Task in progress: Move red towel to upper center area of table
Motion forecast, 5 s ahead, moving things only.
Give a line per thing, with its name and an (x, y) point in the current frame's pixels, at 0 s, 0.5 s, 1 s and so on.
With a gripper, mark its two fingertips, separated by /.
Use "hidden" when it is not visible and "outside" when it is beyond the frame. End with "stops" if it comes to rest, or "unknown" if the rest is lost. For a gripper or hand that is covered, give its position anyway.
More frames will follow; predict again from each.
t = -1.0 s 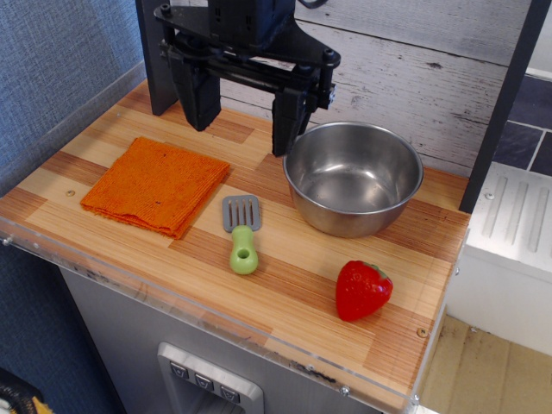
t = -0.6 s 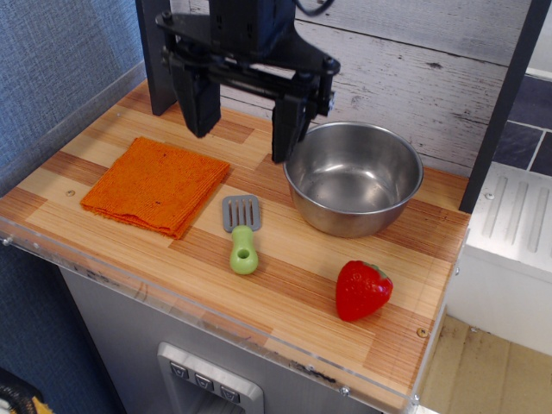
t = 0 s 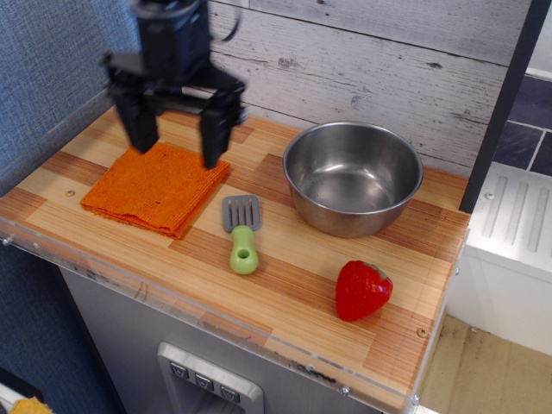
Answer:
orange-red folded towel: (156, 185) (156, 185) (156, 185) (156, 185) (158, 183) (166, 175) (197, 151) (223, 141) (228, 139) (234, 147) (237, 154)
black robot gripper: (143, 152)/(210, 167) (129, 181)/(189, 193) (134, 193)/(189, 206) (127, 196)/(180, 209) (129, 196)/(180, 208) (138, 187)/(189, 199) (171, 161)/(218, 173) (198, 150)/(244, 162) (203, 148)/(249, 160) (206, 153)/(254, 164) (203, 139)/(257, 149)

